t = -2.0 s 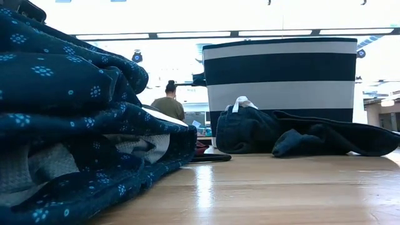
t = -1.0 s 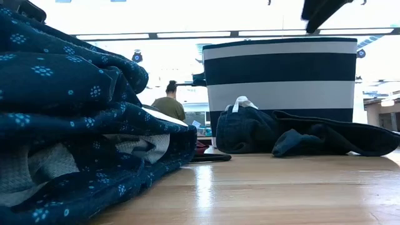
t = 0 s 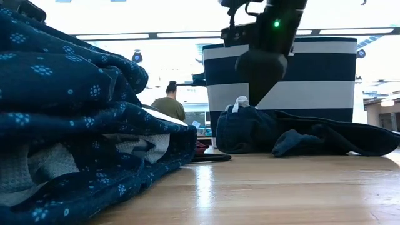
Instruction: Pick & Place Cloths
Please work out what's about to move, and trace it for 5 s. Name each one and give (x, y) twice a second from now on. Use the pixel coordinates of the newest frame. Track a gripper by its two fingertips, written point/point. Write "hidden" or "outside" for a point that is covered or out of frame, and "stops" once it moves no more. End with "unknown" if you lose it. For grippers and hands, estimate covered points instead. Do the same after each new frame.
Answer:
dark navy cloth with white tag: (300, 133) (302, 133) (304, 133) (307, 121) (313, 59) (341, 25) hidden hidden hidden hidden hidden
robot's right gripper: (250, 101)/(258, 91) (254, 123)/(262, 112) (267, 150)/(272, 143) (263, 134)/(263, 134) (266, 49)/(267, 49) outside outside outside outside outside outside

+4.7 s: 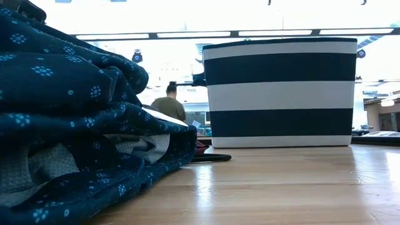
maroon cloth: (178, 142) (178, 142) (178, 142) (178, 142) (178, 142) (178, 142) (178, 142) (178, 142) (186, 140) (186, 119) (197, 74)
robot's left gripper: (79, 39)/(78, 38) (79, 39)/(78, 38) (79, 39)/(78, 38) (79, 37)/(78, 37) outside (108, 34)/(103, 26) (118, 88)/(113, 90) (119, 132)/(116, 139) (138, 137)/(138, 137) (173, 72)/(173, 72) (193, 8)/(193, 7)

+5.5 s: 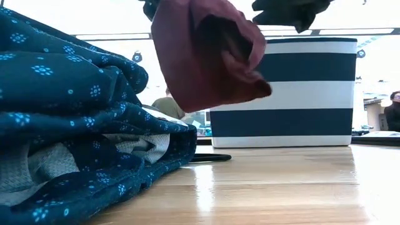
maroon cloth: (208, 54) (210, 43) (216, 39) (284, 27) (358, 6) hidden hidden hidden hidden hidden hidden
robot's left gripper: outside outside outside outside (195, 11)/outside (195, 12)/outside (191, 23)/(186, 7) (191, 23)/(186, 7) (190, 25)/(185, 9) (188, 30)/(183, 14) (187, 32)/(182, 17)
robot's right gripper: (253, 6)/(253, 20) outside/(218, 13) (200, 13)/(202, 13) outside outside outside outside outside outside outside outside

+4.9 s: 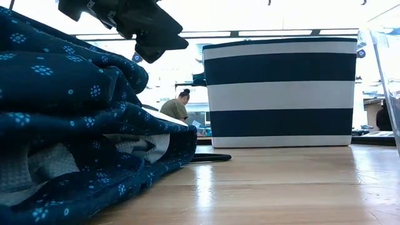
blue paw-print cloth: (75, 124) (75, 124) (75, 124) (75, 124) (75, 124) (75, 124) (77, 140) (79, 140) (84, 119) (101, 91) (120, 98)
robot's left gripper: (188, 30)/(183, 15) (184, 40)/(179, 25) (185, 38)/(180, 23) (153, 19)/outside outside (45, 13)/outside (38, 133)/outside (14, 191)/outside (85, 33)/(79, 29) outside outside
robot's right gripper: outside (355, 26)/(355, 26) (373, 50)/(373, 50) (284, 25)/(284, 25) (276, 34)/(276, 34) (273, 39)/(273, 39) (271, 39)/(271, 39) (269, 40)/(269, 40) (251, 23)/(251, 23) (240, 17)/(241, 17) (227, 33)/(229, 36)

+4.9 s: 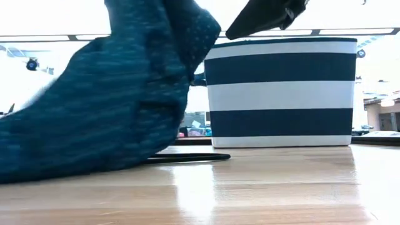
blue paw-print cloth: (116, 100) (139, 89) (143, 86) (166, 79) (219, 64) (247, 45) (249, 48) (246, 61) (246, 63) stops
robot's left gripper: outside outside outside outside outside outside outside (186, 4)/outside (187, 16)/(189, 4) (188, 21)/(189, 6) (178, 19)/(177, 2)
robot's right gripper: (228, 30)/(229, 32) (209, 9)/(218, 25) (184, 16)/(197, 37) (181, 10)/(181, 10) outside outside outside (269, 50)/(269, 50) (271, 46)/(277, 44) (285, 25)/(297, 28) (280, 23)/(288, 29)

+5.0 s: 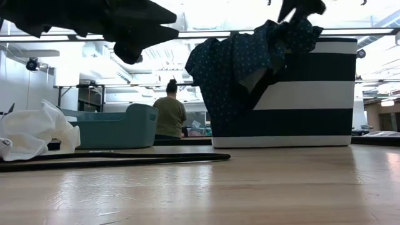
blue paw-print cloth: (244, 65) (244, 65) (244, 65) (244, 65) (242, 63) (247, 36) (278, 30) hidden hidden hidden hidden
robot's left gripper: (178, 19)/(177, 2) (174, 19)/(171, 3) (173, 19)/(171, 3) (173, 20)/(170, 4) (173, 21)/(170, 4) (172, 21)/(169, 5) (172, 21)/(169, 5) (172, 22)/(169, 5) (171, 21)/(167, 1) (131, 11)/outside (114, 21)/(110, 7)
robot's right gripper: (280, 23)/(288, 29) outside/(270, 2) (263, 42)/(260, 23) (255, 67)/(252, 44) (251, 58)/(250, 54) (251, 8)/(251, 8) (284, 0)/outside (268, 46)/(268, 46) (275, 50)/(280, 50) (267, 28)/(274, 33) (276, 9)/(276, 10)

